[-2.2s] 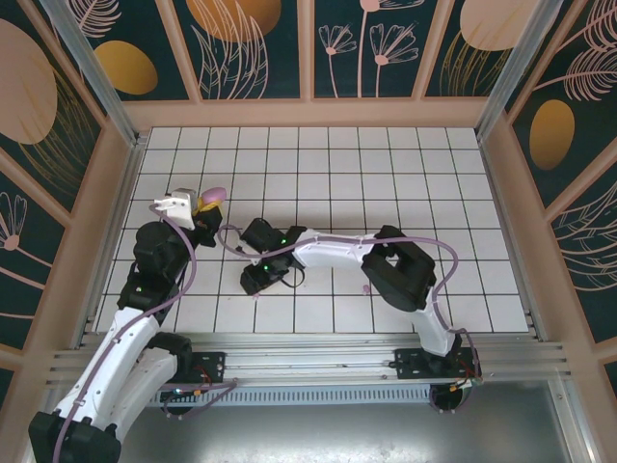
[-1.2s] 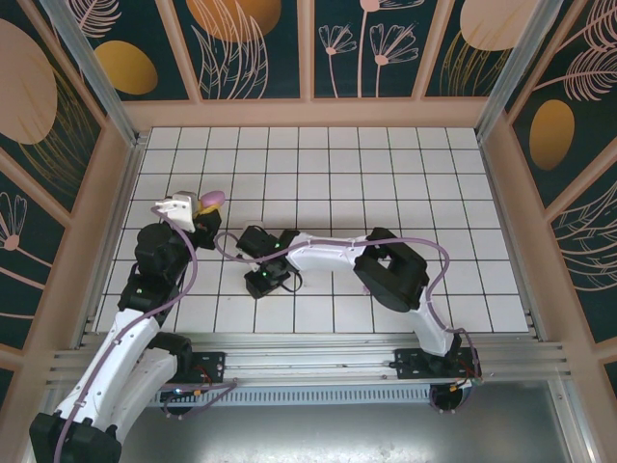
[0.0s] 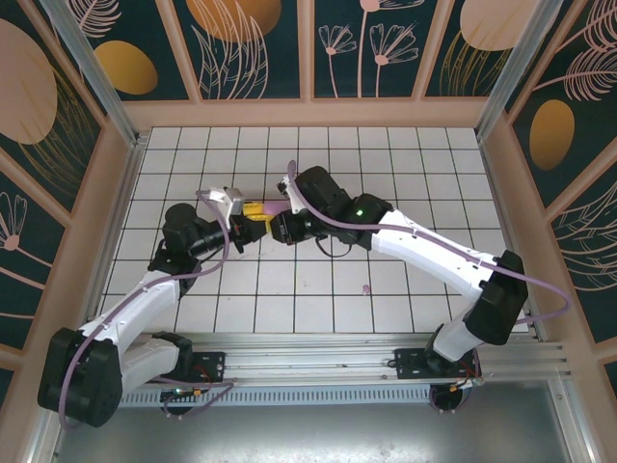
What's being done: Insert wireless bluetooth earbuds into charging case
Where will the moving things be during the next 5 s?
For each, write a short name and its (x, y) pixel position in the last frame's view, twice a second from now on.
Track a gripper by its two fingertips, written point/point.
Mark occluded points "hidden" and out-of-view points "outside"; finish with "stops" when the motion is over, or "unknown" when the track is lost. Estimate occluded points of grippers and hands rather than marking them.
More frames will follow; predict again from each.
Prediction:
purple charging case: (276, 208) (279, 206) (281, 205) (282, 205) (284, 209) (288, 212) (287, 211) (285, 209) (286, 209) stops
robot's left gripper: (268, 209)/(272, 215) (275, 207)/(279, 214) (277, 206)/(280, 213) (276, 205)/(280, 212) (281, 213)/(285, 220) (282, 215)/(285, 222) (280, 217)/(284, 224) (280, 214)/(283, 220) (280, 211)/(284, 218) stops
robot's right gripper: (270, 226)/(275, 224) (283, 218)/(288, 216) (286, 214)/(291, 213) (288, 210)/(293, 209) (286, 195)/(291, 194) (281, 194)/(287, 193) (277, 201)/(284, 200) (278, 204)/(288, 202) (291, 204)/(302, 202) (291, 206)/(301, 204) (294, 221)/(302, 219)

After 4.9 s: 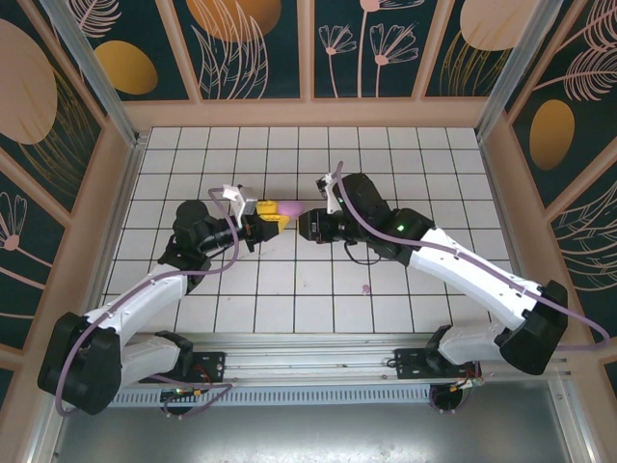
purple charging case: (290, 209) (290, 209) (293, 217) (294, 216) (293, 216) (292, 217) (294, 216) (297, 216) (289, 207) (275, 197) (260, 193)
robot's left gripper: (283, 209)/(286, 215) (284, 211)/(287, 216) (286, 217)/(289, 223) (287, 219)/(290, 225) (287, 220)/(291, 225) (287, 220)/(290, 226) (285, 218)/(288, 223) (291, 220)/(293, 226) (289, 217)/(292, 223) (265, 198)/(270, 203) (251, 196)/(257, 200)
robot's right gripper: (297, 221)/(305, 219) (293, 217)/(300, 216) (297, 213)/(304, 212) (295, 211)/(304, 211) (295, 216)/(303, 214) (294, 217)/(301, 215) (297, 214)/(298, 214) (289, 216)/(291, 215) (299, 210)/(302, 209) (310, 182)/(317, 182) (283, 188)/(291, 189)

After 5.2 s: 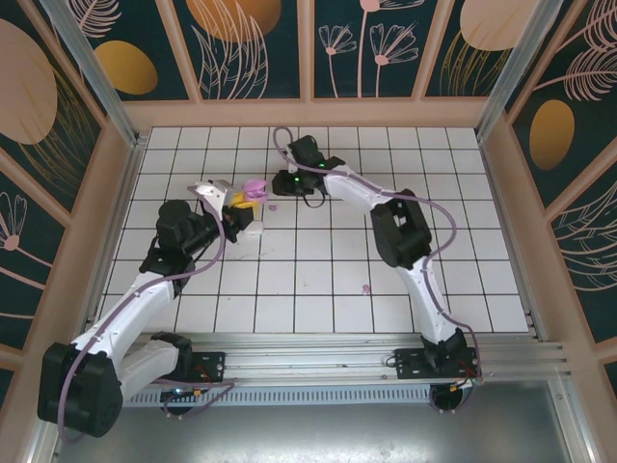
purple charging case: (255, 192) (254, 196) (254, 196) (254, 197) (255, 196) (260, 196) (269, 193) (272, 197) (273, 198) (275, 201) hidden
robot's left gripper: (247, 197)/(254, 201) (246, 200)/(252, 204) (246, 201)/(252, 205) (246, 202)/(253, 206) (247, 202)/(253, 206) (253, 201)/(258, 206) (262, 195)/(267, 200) (267, 201)/(271, 206) stops
robot's right gripper: (273, 186)/(281, 185) (256, 201)/(263, 196) (265, 203)/(272, 197) (267, 204)/(270, 201) (281, 202)/(283, 201) (294, 187)/(296, 187) (285, 193)/(288, 193) (272, 190)/(274, 191) (266, 193)/(268, 194) stops

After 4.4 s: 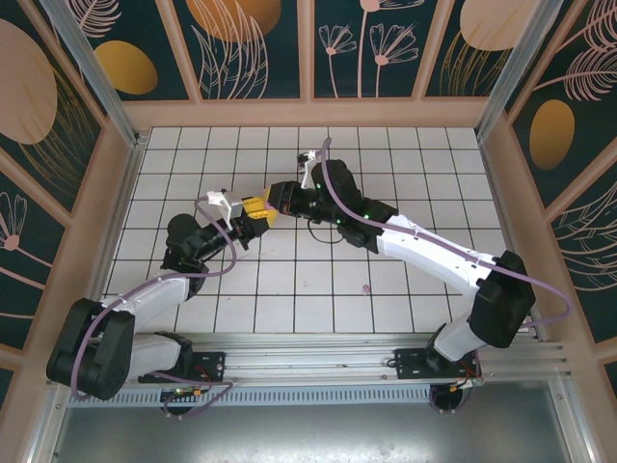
robot's right gripper: (265, 190)/(267, 190) (263, 191)/(267, 192) (265, 193)/(271, 193) (265, 194)/(273, 195) (265, 194)/(275, 195) (272, 192)/(283, 192) (307, 194)/(319, 196) (365, 274)/(373, 277) (364, 278)/(372, 280) (362, 283)/(370, 285) (363, 285)/(368, 286)

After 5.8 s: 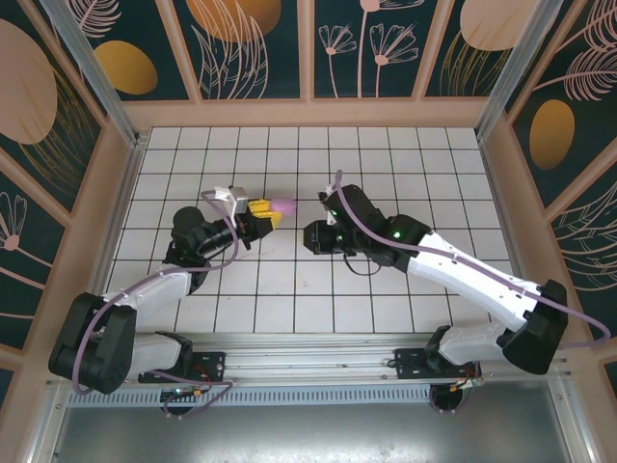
robot's left gripper: (275, 206)/(279, 211) (280, 210)/(283, 216) (283, 214)/(286, 219) (284, 216)/(287, 221) (285, 216)/(287, 223) (286, 218)/(288, 224) (286, 217)/(288, 223) (285, 214)/(288, 220) stops
robot's right gripper: (302, 234)/(307, 233) (284, 226)/(288, 225) (297, 209)/(301, 208) (298, 207)/(302, 206) (295, 208)/(300, 206) (291, 212)/(300, 208) (290, 210)/(302, 206) (307, 193)/(319, 191) (311, 180)/(319, 179) (288, 193)/(296, 192) (300, 202)/(316, 203)

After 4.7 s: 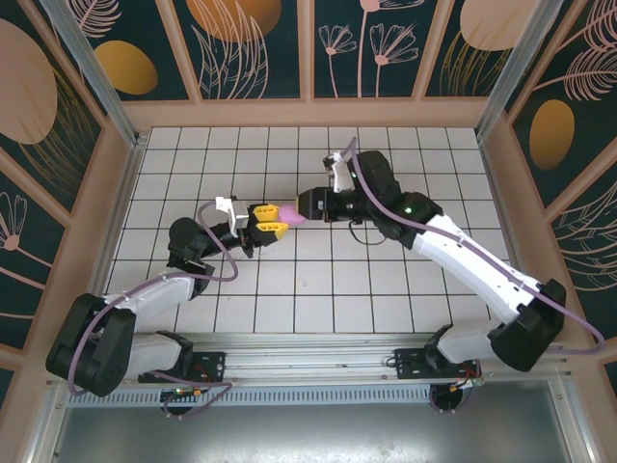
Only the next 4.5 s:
robot's left gripper: (284, 213)/(286, 220) (284, 211)/(286, 218) (282, 208)/(285, 215) (265, 197)/(280, 216) (233, 207)/(258, 217) (230, 210)/(256, 219) (200, 212)/(234, 212) (160, 230)/(195, 219) (158, 225)/(193, 216) (166, 210)/(200, 205)
robot's right gripper: (294, 201)/(307, 199) (294, 202)/(307, 204) (285, 203)/(288, 206) (297, 191)/(301, 194) (286, 209)/(291, 212) (276, 207)/(288, 211) (294, 199)/(315, 204) (376, 186)/(410, 191) (420, 210)/(454, 216) (421, 209)/(454, 214)

